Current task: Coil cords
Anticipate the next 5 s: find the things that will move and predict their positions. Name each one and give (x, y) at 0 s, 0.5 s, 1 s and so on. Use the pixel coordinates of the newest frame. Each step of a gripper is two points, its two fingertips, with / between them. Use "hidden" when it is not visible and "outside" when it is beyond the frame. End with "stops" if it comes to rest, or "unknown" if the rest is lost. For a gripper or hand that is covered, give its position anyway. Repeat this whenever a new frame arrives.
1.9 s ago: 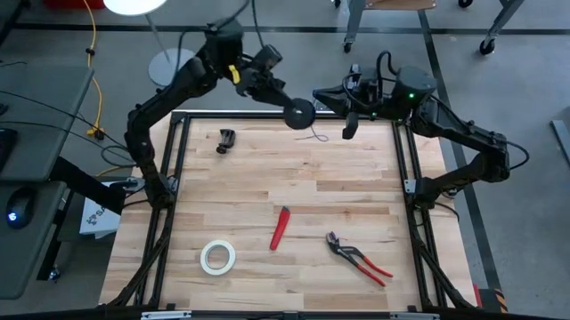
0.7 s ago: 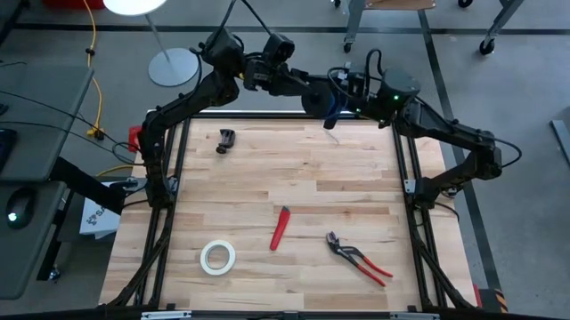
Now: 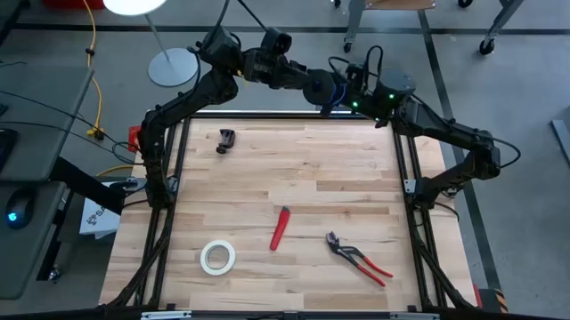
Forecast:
black spool of blue wire: (322, 88) (314, 79) (306, 67) (302, 41) (300, 30) (287, 20) (279, 16) (273, 15) (259, 9) (246, 3) (239, 0)
thin blue wire: (338, 100) (338, 97) (331, 78) (302, 92) (313, 99) (319, 90) (317, 94) (290, 86) (298, 89) (299, 85) (294, 74)
robot's left gripper: (313, 85)/(313, 85) (305, 76)/(305, 76) (296, 60)/(296, 60) (291, 39)/(291, 39) (290, 26)/(290, 26) (277, 17)/(277, 17) (268, 13)/(268, 13) (262, 14)/(262, 14) (241, 8)/(241, 8) outside outside
robot's right gripper: (301, 75)/(305, 71) (298, 72)/(301, 69) (306, 75)/(310, 71) (313, 88)/(317, 83) (321, 96)/(324, 91) (331, 110)/(335, 105) (354, 147)/(360, 136) (336, 110)/(348, 110) (358, 128)/(370, 124) (356, 153)/(366, 147) (362, 139)/(374, 138)

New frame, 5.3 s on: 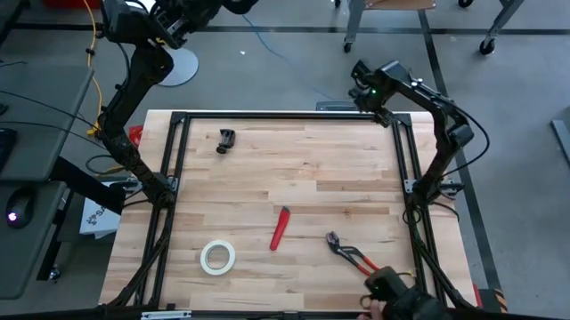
black spool of blue wire: (239, 0) (240, 4) (259, 17) (278, 30) (295, 41) (304, 48) (305, 45) (297, 38) (296, 34) (293, 29) (291, 27)
thin blue wire: (292, 66) (298, 59) (303, 77) (308, 95) (295, 109) (270, 108) (296, 100) (270, 103) (276, 103) (296, 102) (286, 101)
robot's left gripper: outside outside (252, 17)/(252, 17) (278, 38)/(278, 38) (287, 39)/(287, 39) (297, 45)/(297, 45) (295, 42)/(295, 42) (287, 36)/(287, 36) (286, 33)/(286, 33) (282, 26)/(282, 26) (282, 27)/(282, 27)
robot's right gripper: (361, 115)/(370, 123) (397, 119)/(405, 127) (403, 101)/(411, 108) (357, 73)/(364, 77) (322, 85)/(326, 77) (290, 109)/(293, 99) (283, 100)/(287, 94) (291, 95)/(297, 87) (281, 106)/(287, 95) (290, 106)/(290, 105) (291, 103)/(292, 102)

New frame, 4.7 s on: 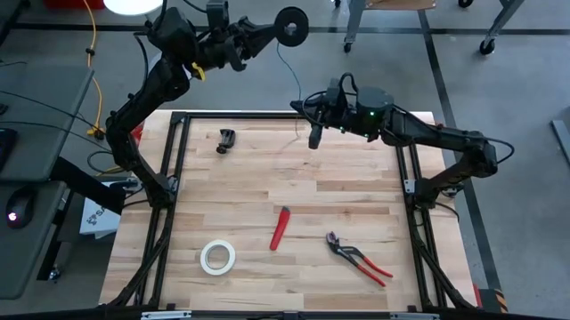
black spool of blue wire: (291, 27) (290, 28) (272, 30) (274, 27) (278, 28) (281, 32) (283, 34) (286, 36) (288, 37) (288, 38) (285, 51)
thin blue wire: (298, 101) (277, 101) (261, 92) (258, 108) (275, 110) (263, 115) (263, 114) (263, 114) (266, 114) (277, 115) (288, 118)
robot's left gripper: (282, 26)/(282, 26) (281, 26)/(281, 26) (265, 30)/(265, 30) (267, 26)/(267, 26) (269, 28)/(269, 28) (271, 30)/(271, 30) (281, 42)/(281, 42) (278, 37)/(278, 37) (276, 34)/(276, 34) (277, 35)/(277, 35) (272, 36)/(272, 36)
robot's right gripper: (291, 103)/(291, 102) (292, 105)/(292, 104) (292, 107)/(292, 107) (285, 96)/(288, 91) (273, 101)/(279, 92) (274, 101)/(279, 93) (272, 106)/(276, 97) (274, 109)/(277, 103) (273, 107)/(275, 102) (274, 107)/(278, 98) (280, 105)/(280, 105)

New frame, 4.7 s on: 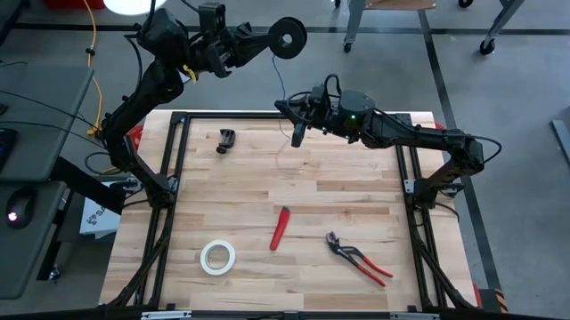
black spool of blue wire: (288, 38) (282, 60) (277, 82) (291, 108) (314, 117) (327, 87) (323, 60) (311, 46) (299, 31) (298, 46) (304, 79)
thin blue wire: (281, 116) (292, 119) (303, 122) (311, 136) (304, 143) (304, 135) (307, 127) (306, 121) (305, 114) (307, 109) (312, 105)
robot's left gripper: (277, 35)/(277, 35) (262, 41)/(262, 41) (259, 62)/(259, 62) (284, 107)/(284, 107) (312, 114)/(312, 114) (319, 79)/(319, 79) (308, 42)/(308, 42) (300, 36)/(300, 36) (285, 22)/(285, 22) (278, 28)/(278, 28) (273, 66)/(273, 66)
robot's right gripper: (276, 103)/(276, 102) (292, 106)/(292, 106) (311, 99)/(311, 99) (311, 97)/(311, 97) (304, 99)/(304, 99) (302, 98)/(302, 98) (299, 97)/(300, 94) (296, 101)/(298, 94) (299, 96)/(299, 96) (307, 95)/(307, 95) (317, 84)/(317, 84)

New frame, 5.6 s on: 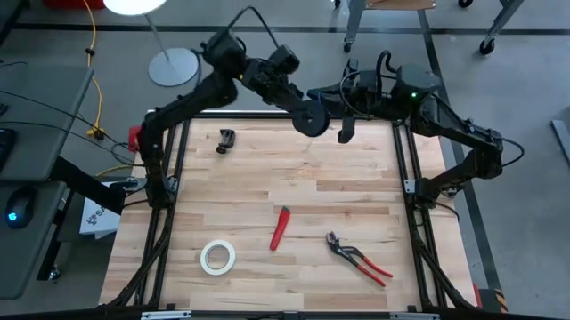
black spool of blue wire: (311, 118) (312, 66) (306, 27) (286, 8) (269, 0) (262, 15) (267, 52) (278, 78) (299, 88) (319, 97) (328, 79)
thin blue wire: (318, 100) (321, 84) (317, 74) (303, 74) (298, 72) (300, 73) (303, 81) (305, 88) (306, 94) (307, 101) (312, 92)
robot's left gripper: (304, 109)/(304, 109) (310, 65)/(310, 65) (294, 23)/(294, 23) outside outside outside (256, 40)/(256, 40) (267, 71)/(267, 71) (286, 89)/(286, 89) (310, 100)/(310, 100) (320, 72)/(320, 72)
robot's right gripper: (309, 90)/(309, 90) (304, 89)/(304, 89) (301, 82)/(302, 79) (293, 87)/(295, 80) (297, 84)/(297, 84) (305, 81)/(305, 81) (314, 81)/(314, 81) (316, 76)/(316, 76) (318, 70)/(318, 70) (317, 73)/(317, 73) (310, 82)/(310, 82)

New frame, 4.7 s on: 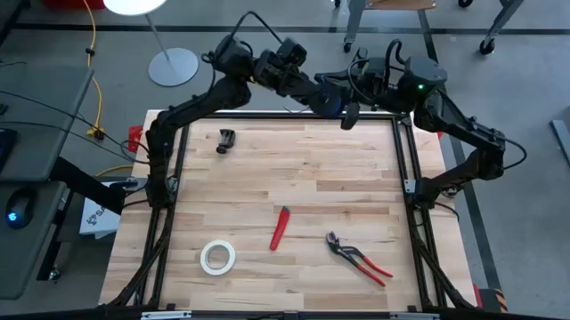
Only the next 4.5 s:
black spool of blue wire: (328, 100) (328, 64) (309, 46) (290, 28) (291, 24) (295, 25) (299, 26) (302, 27) stops
thin blue wire: (307, 103) (314, 84) (303, 72) (291, 59) (277, 64) (286, 58) (292, 55) (293, 56) (294, 58) (290, 60)
robot's left gripper: (319, 91)/(319, 91) (319, 57)/(319, 57) (303, 20)/(303, 20) (271, 9)/(271, 9) (277, 21)/(277, 21) (283, 26)/(283, 26) (285, 25)/(285, 25) (290, 27)/(290, 27) (292, 28)/(292, 28) (290, 22)/(290, 22)
robot's right gripper: (316, 76)/(316, 76) (303, 85)/(303, 85) (299, 93)/(299, 93) (299, 94)/(299, 89) (300, 84)/(305, 70) (303, 74)/(309, 61) (303, 73)/(309, 60) (303, 73)/(309, 60) (303, 72)/(307, 62) (302, 69)/(302, 69)

